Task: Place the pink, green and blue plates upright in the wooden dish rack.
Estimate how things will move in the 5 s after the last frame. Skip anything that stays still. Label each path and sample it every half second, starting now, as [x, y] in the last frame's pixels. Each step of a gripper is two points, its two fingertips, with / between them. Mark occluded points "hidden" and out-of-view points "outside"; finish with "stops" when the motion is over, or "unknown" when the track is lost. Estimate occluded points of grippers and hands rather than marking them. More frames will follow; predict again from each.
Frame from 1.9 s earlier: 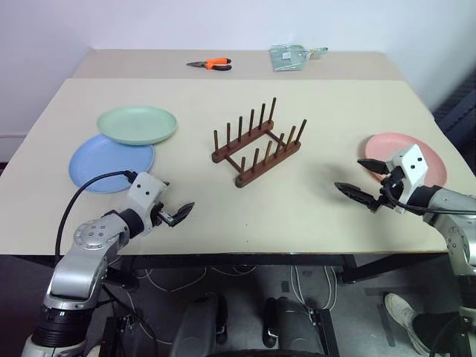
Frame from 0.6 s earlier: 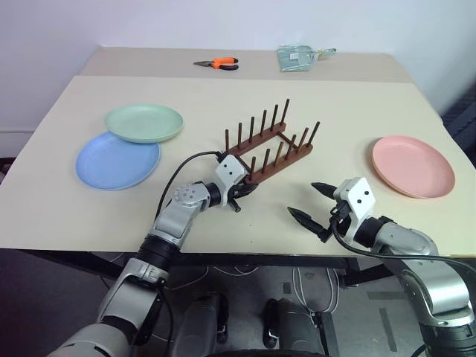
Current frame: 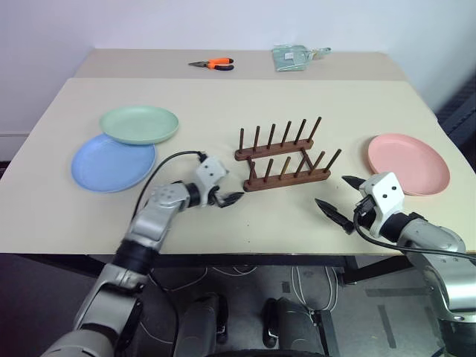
wooden dish rack: [285, 159] [283, 157] [282, 147] [282, 143] stops
pink plate: [408, 164] [406, 163] [404, 162] [404, 162] [403, 123] [351, 78] [336, 87] [337, 110] [341, 117] stops
green plate: [139, 124] [138, 124] [136, 126] [136, 126] [133, 127] [137, 125] [137, 124] [136, 125] [135, 124] [163, 101] [216, 93]
left gripper: [245, 193]/[228, 172] [263, 196]/[257, 187] [244, 179]/[239, 174] [247, 178]/[240, 173] [235, 176]/[228, 171] [230, 173]/[223, 167] [200, 146]/[186, 149] [149, 102]/[125, 120] [136, 123]/[125, 130] [138, 105]/[137, 111] [183, 92]/[181, 98]
right gripper: [315, 199]/[341, 176] [321, 186]/[324, 183] [342, 181]/[357, 176] [366, 174]/[374, 170] [367, 134]/[372, 131] [347, 59]/[352, 56] [339, 51]/[354, 43] [338, 62]/[371, 44] [317, 73]/[359, 37] [275, 123]/[304, 81] [230, 149]/[239, 124]

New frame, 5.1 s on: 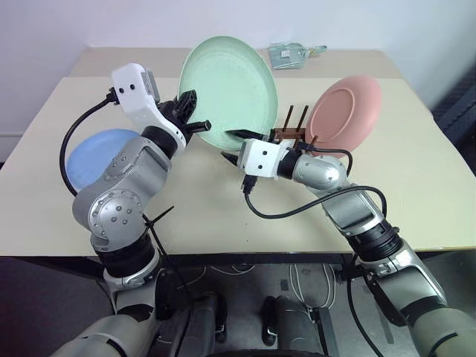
wooden dish rack: [281, 142] [279, 141] [277, 141] [276, 141] [276, 141] [283, 142] [280, 141] [275, 141] [273, 140] stops
pink plate: [343, 117] [341, 116] [339, 117] [338, 116] [338, 116] [345, 118] [342, 117] [336, 116] [333, 115] [330, 114] [328, 113]
green plate: [228, 93] [251, 79] [289, 58] [290, 86] [286, 111] [295, 112] [292, 111] [286, 111] [283, 110] [280, 110] [279, 110]
blue plate: [109, 160] [106, 161] [104, 162] [103, 163] [103, 163] [110, 159] [144, 136] [211, 87] [225, 84] [239, 81] [247, 81]
left gripper: [194, 90]/[191, 97] [120, 45]/[115, 60] [202, 162]/[182, 152] [207, 165]/[186, 155] [175, 135]/[141, 132] [95, 171]/[98, 177] [109, 149]/[112, 155] [165, 97]/[164, 103] [173, 123]/[164, 125] [180, 149]/[164, 147] [186, 164]/[165, 159]
right gripper: [221, 152]/[225, 132] [245, 122]/[249, 117] [286, 60]/[291, 58] [286, 79]/[291, 77] [285, 80]/[309, 60] [234, 127]/[258, 79] [220, 171]/[231, 127] [205, 153]/[211, 113] [218, 118]/[223, 93] [231, 83]/[236, 72] [237, 61]/[243, 60]

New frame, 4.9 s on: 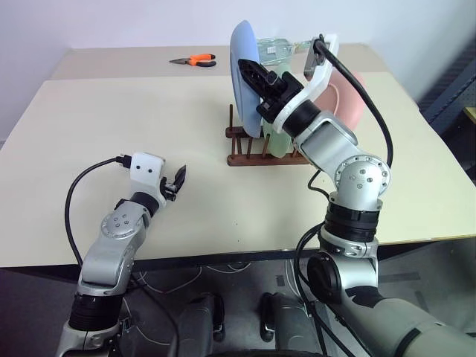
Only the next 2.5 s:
green plate: [279, 110] [279, 110] [280, 110] [281, 109] [281, 109] [289, 111]
blue plate: [247, 79] [246, 89] [245, 100] [245, 109] [246, 109] [253, 110]
left gripper: [186, 164]/[165, 159] [187, 165]/[166, 160] [188, 165]/[167, 160] [190, 165]/[169, 161] [228, 188]/[210, 175] [234, 194]/[217, 178]
right gripper: [238, 61]/[242, 60] [233, 63]/[246, 63] [227, 66]/[249, 66] [228, 71]/[257, 55] [342, 104]/[351, 94] [359, 114]/[362, 110]

